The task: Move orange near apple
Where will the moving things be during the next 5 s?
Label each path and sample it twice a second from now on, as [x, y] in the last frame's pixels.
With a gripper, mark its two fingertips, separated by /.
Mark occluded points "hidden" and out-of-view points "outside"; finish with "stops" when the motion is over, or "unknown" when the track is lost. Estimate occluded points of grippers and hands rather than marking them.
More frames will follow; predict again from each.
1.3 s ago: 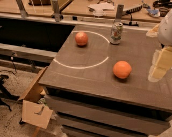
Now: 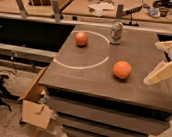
orange: [122, 70] [122, 70] [122, 70] [122, 70] [119, 73] [113, 63] [105, 48] [98, 47] [90, 46] [87, 45] [87, 44]
robot gripper: [145, 81]/[156, 44] [141, 82]/[153, 46] [133, 83]/[145, 49] [124, 84]/[135, 54] [115, 79]/[120, 63] [108, 70]/[114, 55] [99, 54]/[108, 41] [92, 51]/[101, 40] [84, 50]/[94, 39] [81, 49]/[91, 38] [82, 52]/[97, 36]

